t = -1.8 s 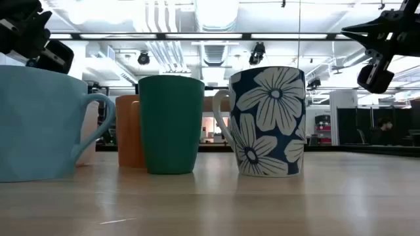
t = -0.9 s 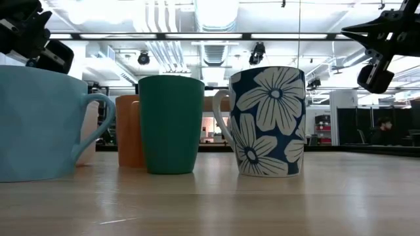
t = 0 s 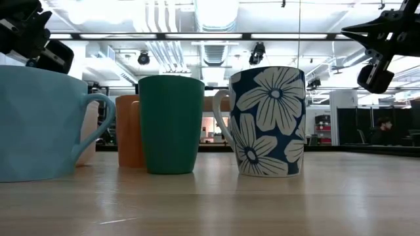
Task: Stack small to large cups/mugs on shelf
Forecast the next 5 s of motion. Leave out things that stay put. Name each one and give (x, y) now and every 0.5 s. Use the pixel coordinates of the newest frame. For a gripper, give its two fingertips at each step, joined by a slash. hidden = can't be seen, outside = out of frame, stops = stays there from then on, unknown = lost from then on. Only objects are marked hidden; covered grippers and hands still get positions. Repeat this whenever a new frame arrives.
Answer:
robot's left gripper: (43, 25)/(29, 14) (43, 25)/(29, 14) (43, 25)/(29, 14) (52, 15)/(39, 5) outside outside outside (106, 4)/outside (108, 10)/outside (110, 9)/outside (110, 7)/outside
robot's right gripper: (340, 35)/(339, 35) (328, 48)/(328, 48) (326, 51)/(326, 52) (334, 11)/(334, 12) outside outside outside/(307, 9) (299, 21)/(288, 37) (289, 59)/(277, 73) (243, 76)/(243, 86) (233, 81)/(232, 90)

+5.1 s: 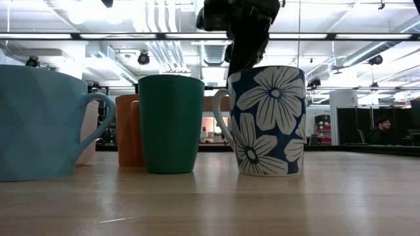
clear glass mug: hidden hidden hidden hidden hidden hidden hidden (250, 55) (256, 55) (262, 66) hidden
robot's right gripper: (229, 80)/(226, 89) (240, 108)/(240, 114) (228, 105)/(229, 112) (233, 116)/(234, 123) (232, 119)/(232, 121) (232, 119)/(232, 120) (240, 112)/(240, 113) (222, 58)/(222, 58) (234, 43)/(234, 43) (245, 61)/(245, 61) (247, 67)/(247, 67)

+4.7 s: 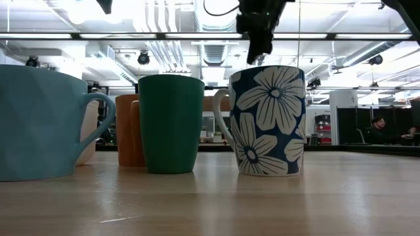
robot's left gripper: (109, 14)/outside (113, 13)/outside (114, 14)/outside (114, 14)/outside (114, 14)/outside (114, 14)/outside (114, 14)/outside (108, 15)/outside (93, 30)/(85, 16) (75, 35)/(61, 10) (79, 27)/outside
robot's right gripper: (248, 65)/(248, 65) (249, 70)/(249, 70) (248, 82)/(248, 82) (251, 81)/(251, 81) (253, 84)/(253, 84) (253, 84)/(254, 85) (246, 78)/(251, 81) (241, 43)/(246, 50) outside/(222, 12) outside outside

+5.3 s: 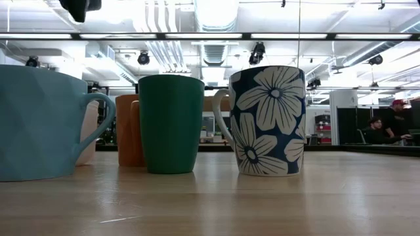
pale pink mug: (72, 132) (72, 132) (72, 132) (72, 132) (77, 122) (87, 100) (116, 28) (156, 49) (171, 67) (172, 73) (172, 77)
robot's left gripper: (78, 21)/outside (52, 53)/(21, 38) (50, 92)/(16, 83) (48, 117)/(13, 115) (31, 118)/(28, 118) (46, 93)/(43, 93) (77, 13)/(74, 11) (136, 53)/(135, 52) (157, 63)/(156, 62) (153, 73)/(152, 72) (153, 75)/(152, 74)
robot's right gripper: outside outside outside/(211, 3) outside/(211, 4) outside/(215, 6) outside/(215, 6) outside/(215, 9) outside/(214, 9) (213, 3)/(219, 16) (214, 8)/(219, 19) (217, 12)/(222, 23)

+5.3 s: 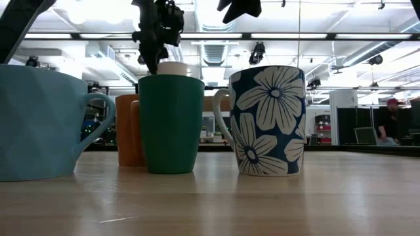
robot's left gripper: (154, 74)/(153, 74) (154, 74)/(153, 73) (150, 44)/(150, 43) (129, 4)/outside (94, 17)/(87, 9) outside outside outside outside outside outside
robot's right gripper: (219, 13)/(224, 24) (219, 14)/(224, 24) outside/(216, 12) outside outside outside outside outside outside outside (168, 3)/(171, 23)

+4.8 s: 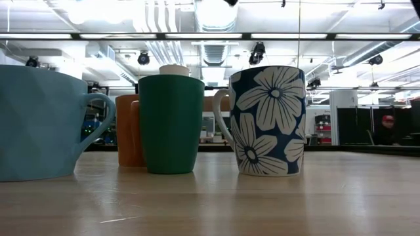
robot's left gripper: outside outside (56, 0)/outside (47, 19)/(40, 11) (49, 19)/(41, 11) (48, 18)/(40, 11) (47, 18)/(38, 10) (47, 18)/(38, 10) (48, 22)/(39, 15) (48, 25)/(40, 18) (49, 25)/(40, 18)
robot's right gripper: outside/(196, 2) outside/(146, 2) (87, 24)/(102, 47) (75, 32)/(93, 57) (66, 52)/(86, 79) (93, 76)/(107, 96) (97, 81)/(109, 98) (114, 68)/(119, 85) (119, 71)/(120, 84) (109, 78)/(110, 89) (89, 74)/(94, 86)

